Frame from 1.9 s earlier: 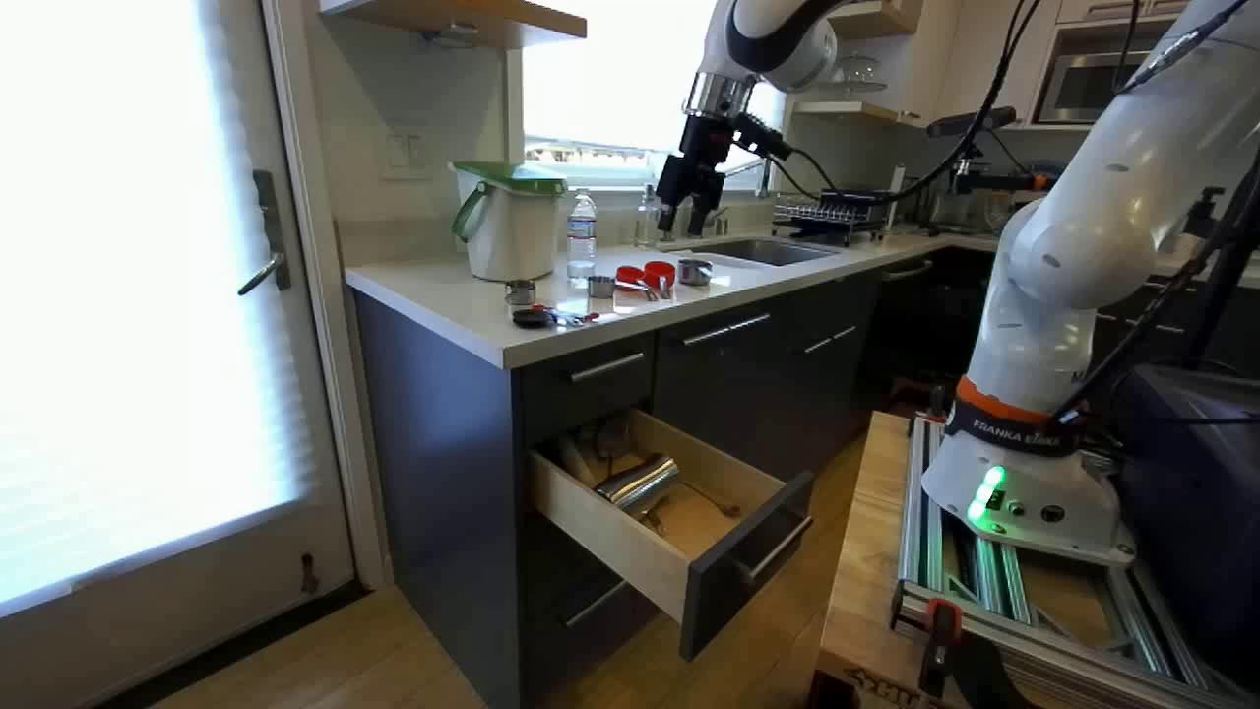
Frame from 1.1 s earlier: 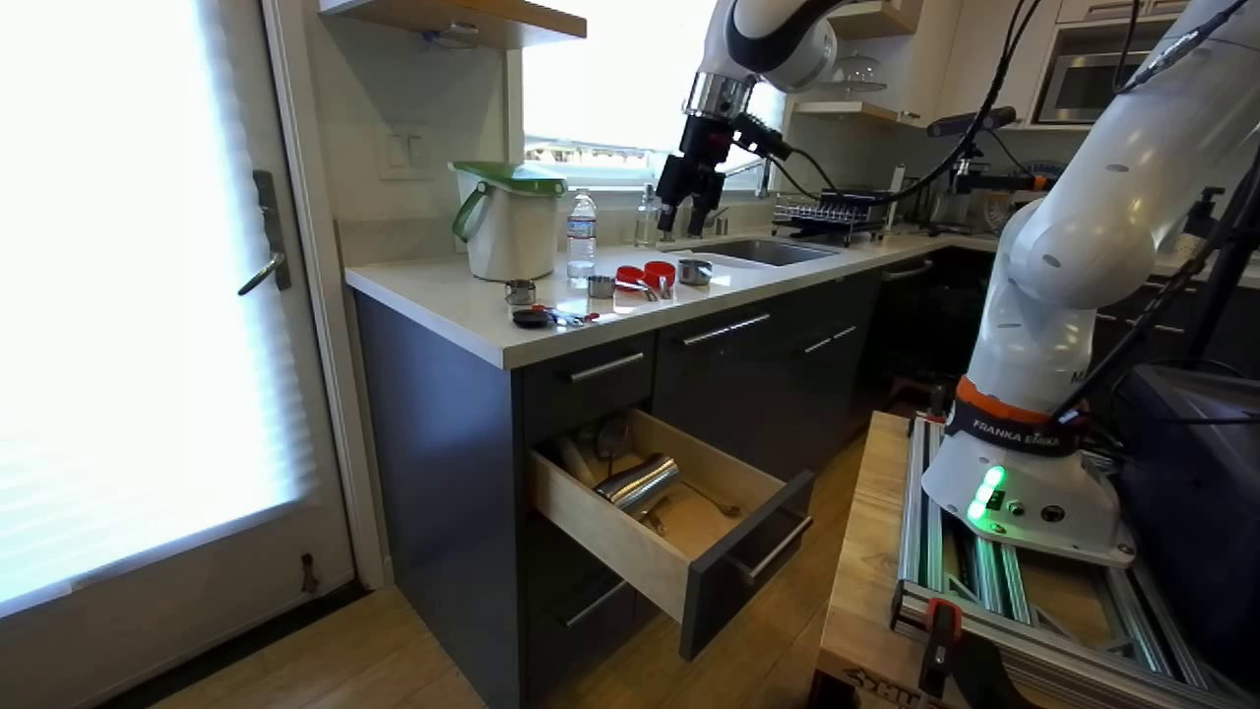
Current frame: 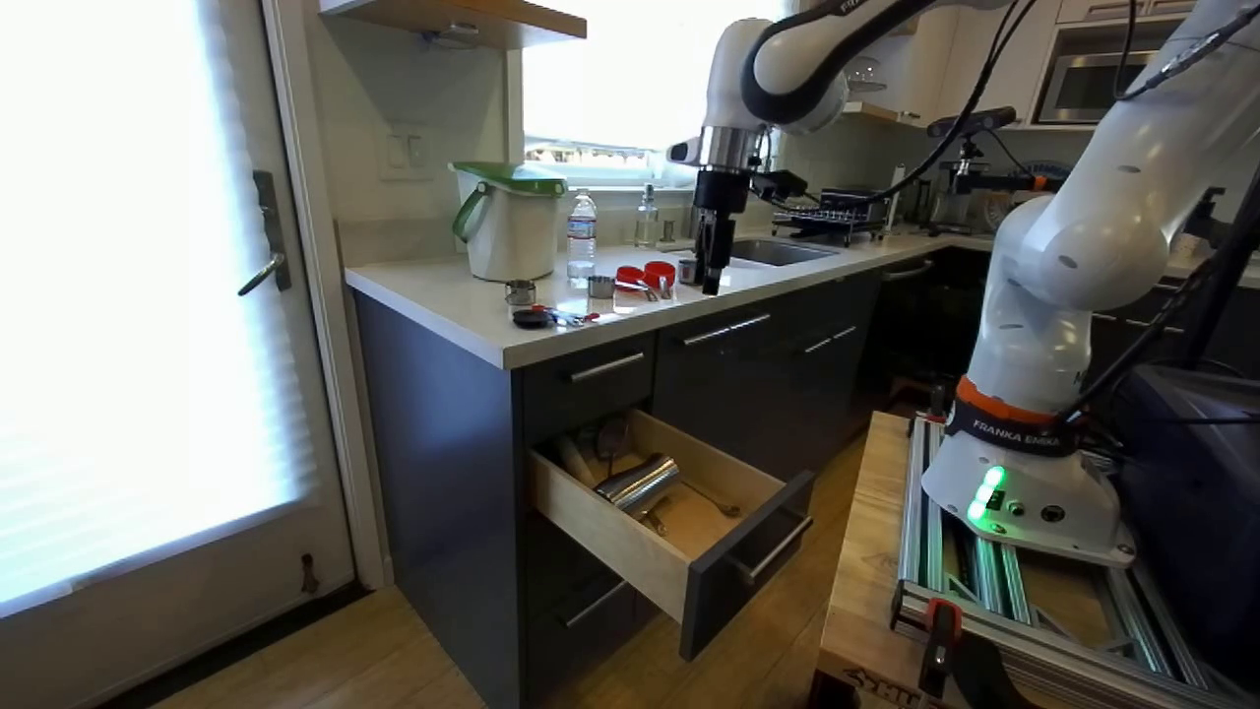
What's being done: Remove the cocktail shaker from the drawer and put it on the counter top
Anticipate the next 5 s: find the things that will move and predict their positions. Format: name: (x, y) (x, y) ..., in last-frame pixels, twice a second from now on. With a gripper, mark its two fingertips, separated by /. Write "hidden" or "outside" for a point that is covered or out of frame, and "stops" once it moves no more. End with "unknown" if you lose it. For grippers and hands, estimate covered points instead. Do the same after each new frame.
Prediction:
gripper: (700, 283)/(710, 294) (695, 303)/(714, 319) (692, 327)/(724, 349) (670, 364)/(713, 391) (682, 400)/(726, 428) (687, 416)/(730, 444) (670, 419)/(714, 449) (647, 446)/(690, 476) (637, 460)/(678, 489) (631, 463)/(670, 491) (630, 466)/(668, 494)

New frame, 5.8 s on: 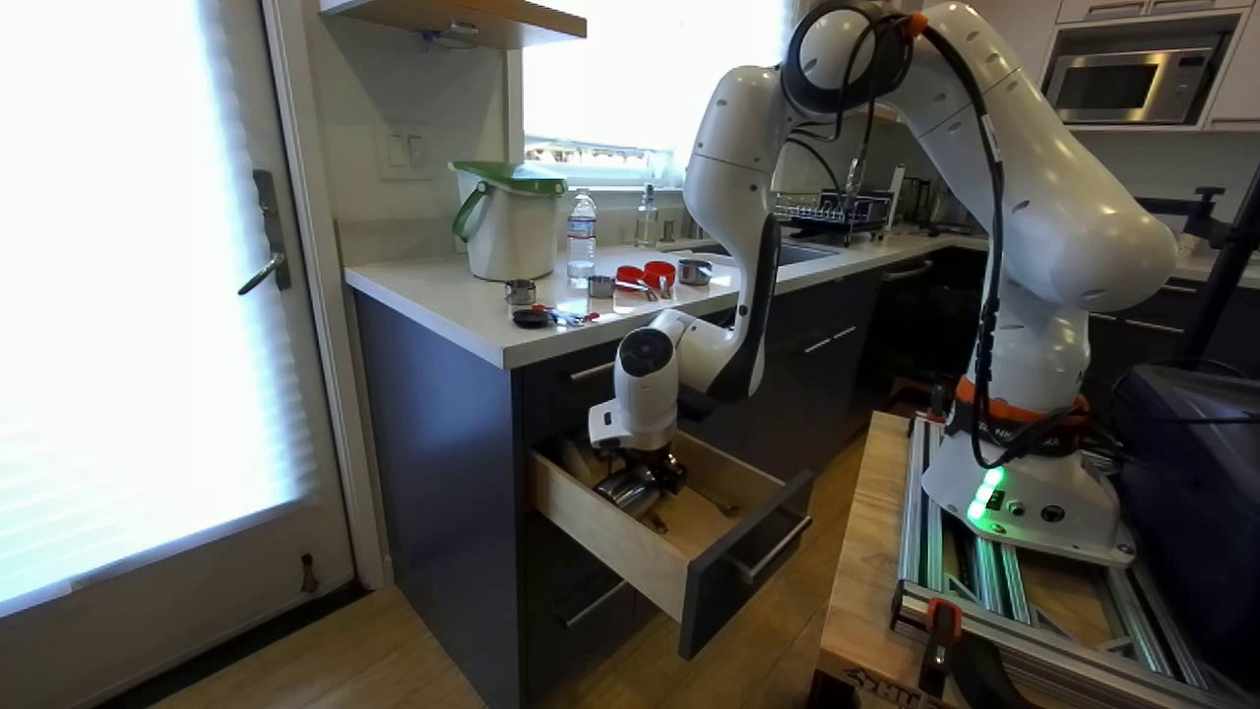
stainless steel cocktail shaker: (636, 484) (631, 434) (646, 369) (653, 319) (638, 292) (625, 268) stops
gripper: (631, 467)/(663, 489) (626, 411)/(658, 434) (648, 337)/(683, 356) (641, 251)/(680, 268) (623, 208)/(662, 229) (620, 216)/(658, 237) (631, 237)/(667, 255) (631, 233)/(661, 253) (643, 248)/(667, 269) (637, 256)/(650, 283) (645, 253)/(648, 283)

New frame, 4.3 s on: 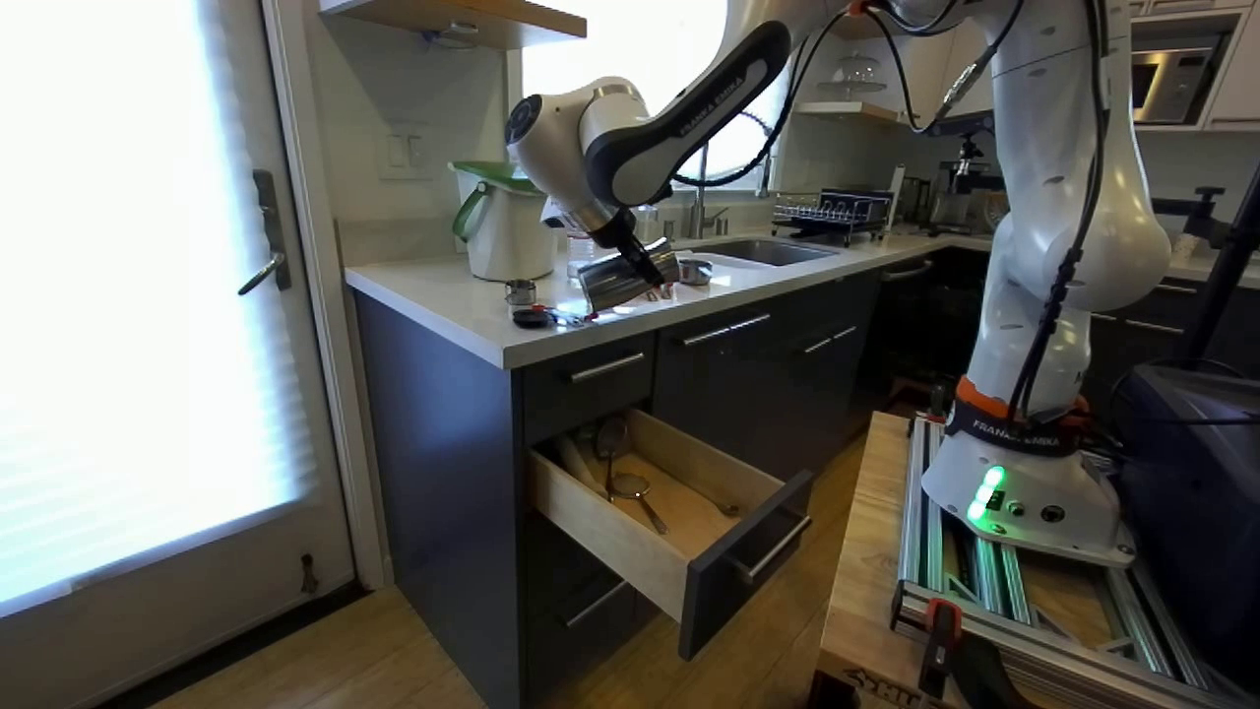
stainless steel cocktail shaker: (628, 276) (624, 271) (622, 269) (618, 273) (607, 279) (597, 280) (591, 277) stops
gripper: (641, 256)/(659, 280) (640, 253)/(647, 282) (645, 254)/(648, 284) (643, 259)/(645, 288) (636, 272)/(631, 299) (626, 275)/(615, 301) (620, 275)/(606, 299) (614, 274)/(599, 299) (610, 275)/(595, 299) (609, 268)/(590, 297) (612, 257)/(594, 285)

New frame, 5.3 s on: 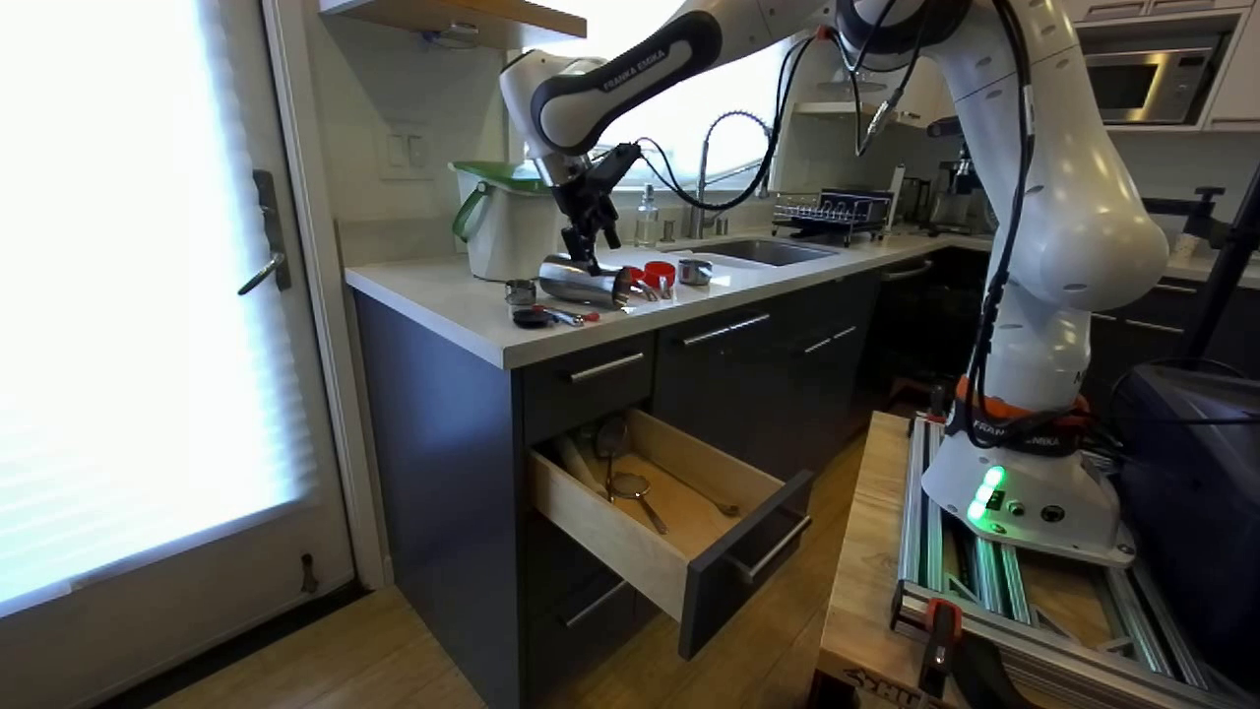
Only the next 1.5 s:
gripper: (616, 246)/(599, 272) (622, 230)/(601, 244) (611, 188)/(587, 194) (639, 172)/(620, 177)

